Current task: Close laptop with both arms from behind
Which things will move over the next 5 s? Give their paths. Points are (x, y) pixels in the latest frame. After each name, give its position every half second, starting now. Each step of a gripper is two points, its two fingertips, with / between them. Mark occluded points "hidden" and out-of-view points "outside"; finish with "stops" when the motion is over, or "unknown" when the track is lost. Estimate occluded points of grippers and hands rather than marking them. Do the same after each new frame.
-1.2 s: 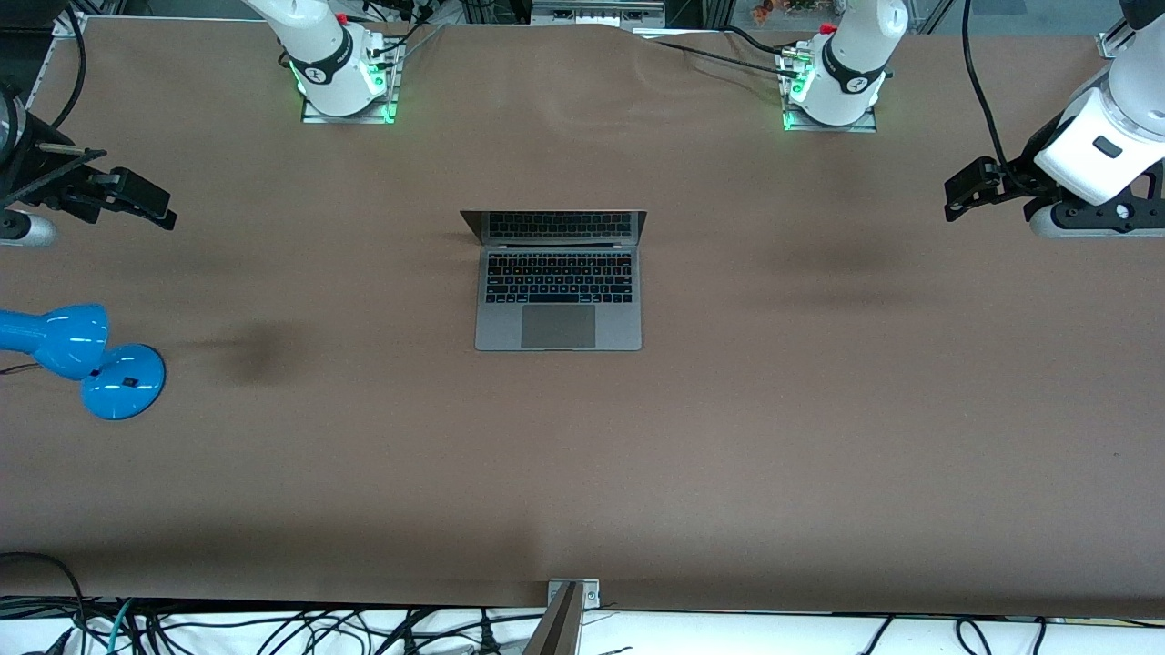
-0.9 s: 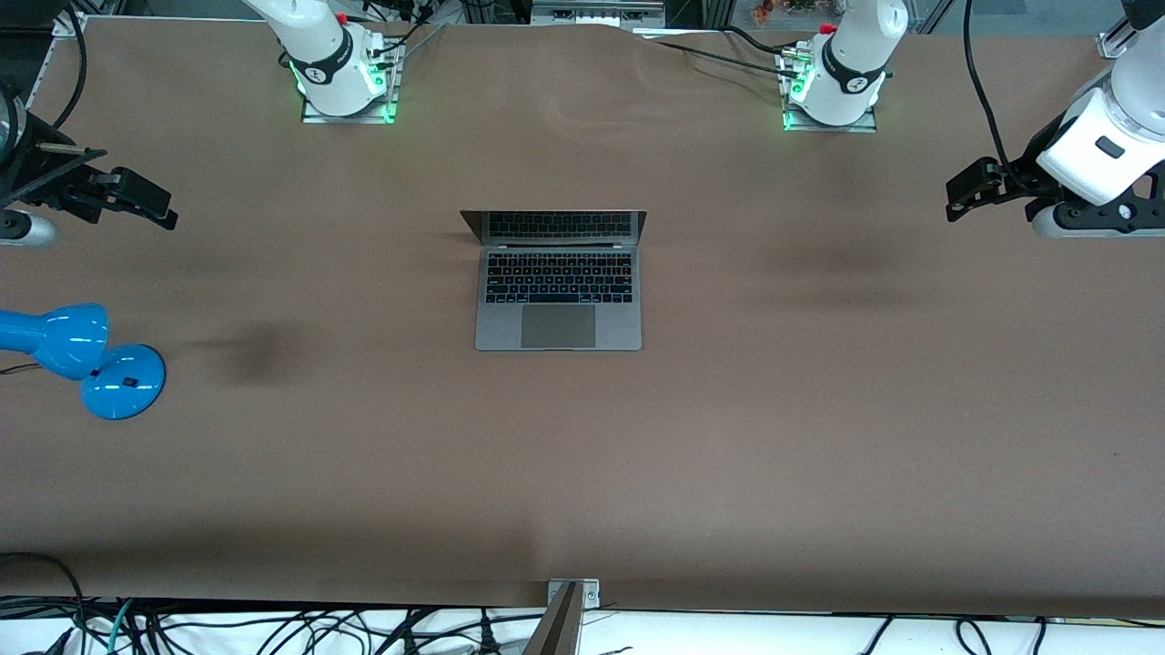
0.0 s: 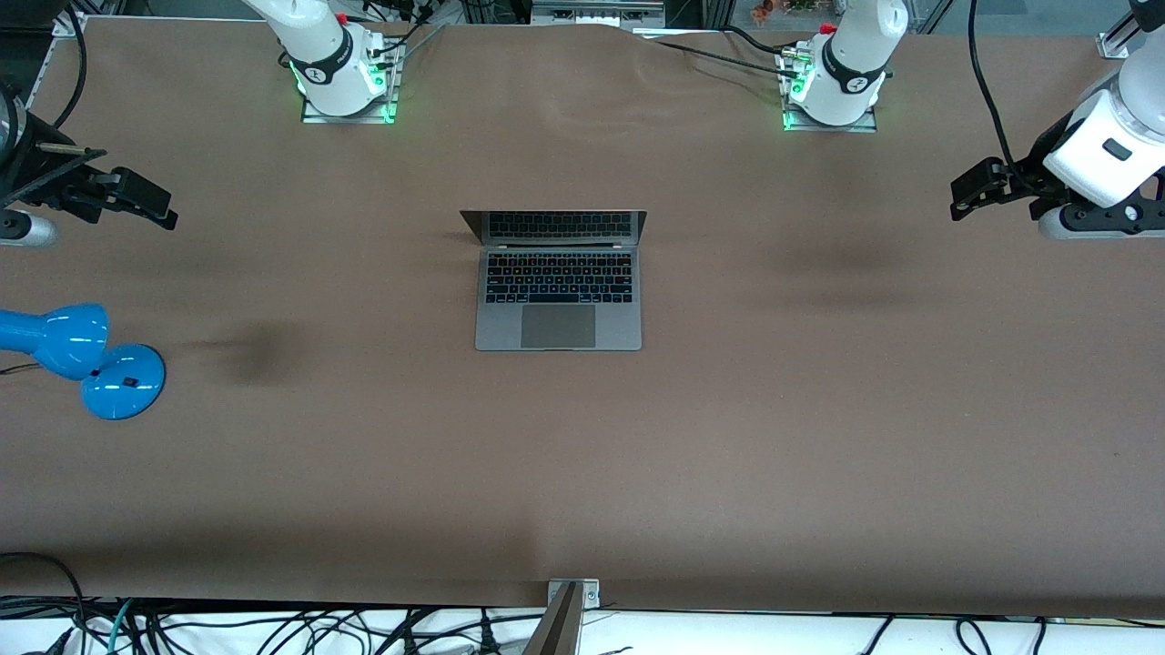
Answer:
robot's left gripper: (954, 213)/(1028, 212) (944, 220)/(1017, 219) (927, 215)/(1000, 216) (843, 200)/(915, 197) (750, 184)/(817, 175) (666, 167)/(730, 156) (603, 147)/(663, 137) (587, 136)/(638, 125) (607, 130)/(620, 127) (622, 149)/(623, 149) (622, 185)/(622, 185)
robot's right gripper: (101, 216)/(171, 223) (101, 216)/(171, 223) (101, 216)/(171, 223) (101, 215)/(171, 223) (103, 216)/(172, 224) (129, 206)/(198, 210) (237, 184)/(304, 175) (353, 174)/(414, 167) (452, 160)/(498, 158) (484, 154)/(487, 154) (478, 165)/(478, 165)

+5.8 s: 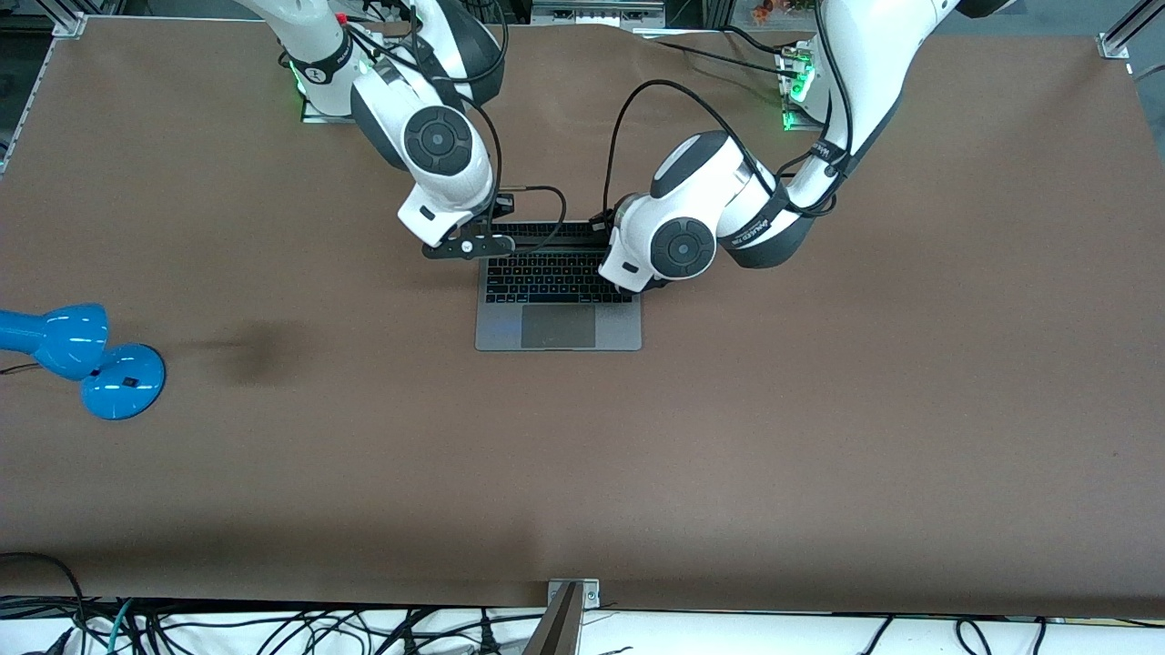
robot's left gripper: (618, 208)/(618, 207) (626, 227)/(626, 227) (634, 250)/(634, 250) (630, 273)/(631, 272) (622, 291)/(622, 291) (617, 297)/(624, 294) (614, 312)/(651, 295) (674, 297)/(726, 274) (787, 269)/(847, 254) (936, 216)/(1003, 210) (984, 209)/(1057, 208)
robot's right gripper: (474, 215)/(475, 215) (476, 251)/(477, 251) (476, 281)/(476, 281) (475, 304)/(476, 304) (482, 317)/(483, 317) (481, 325)/(489, 324) (426, 343)/(473, 341) (344, 332)/(401, 335) (231, 325)/(294, 325) (117, 289)/(184, 298) (53, 211)/(126, 224)

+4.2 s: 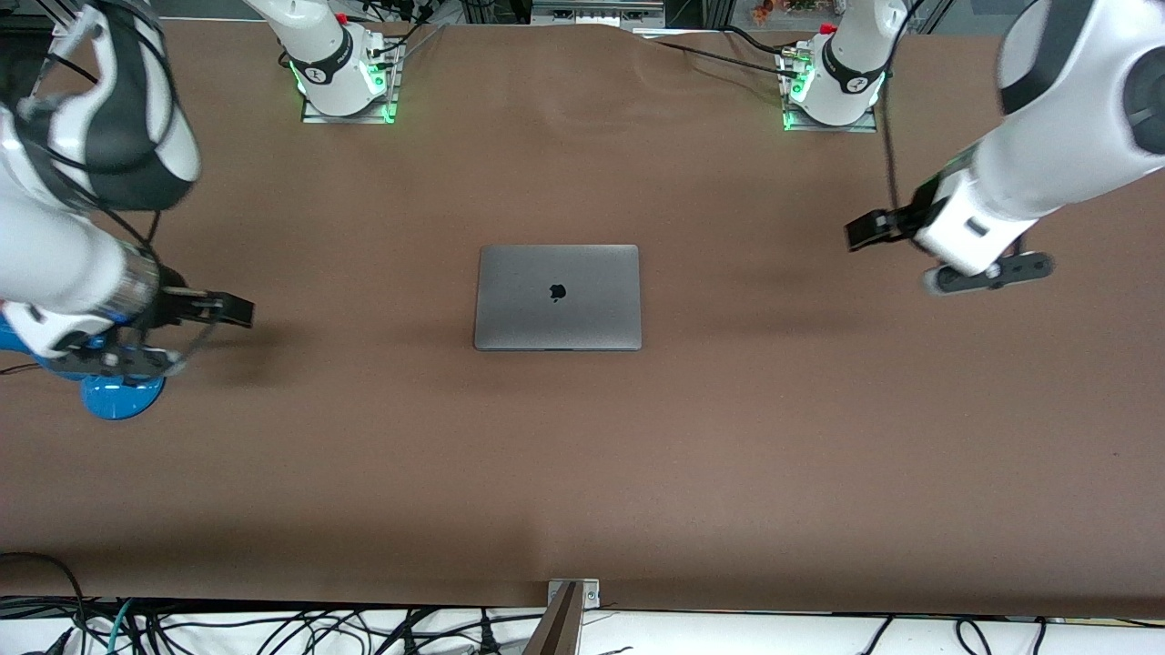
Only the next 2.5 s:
robot's left gripper: (854, 242)/(919, 233) (989, 212)/(1061, 207) (994, 209)/(1068, 207) (1002, 209)/(1078, 207) stops
robot's right gripper: (180, 316)/(244, 319) (85, 249)/(156, 260) (60, 207)/(132, 220) (82, 212)/(154, 223) stops

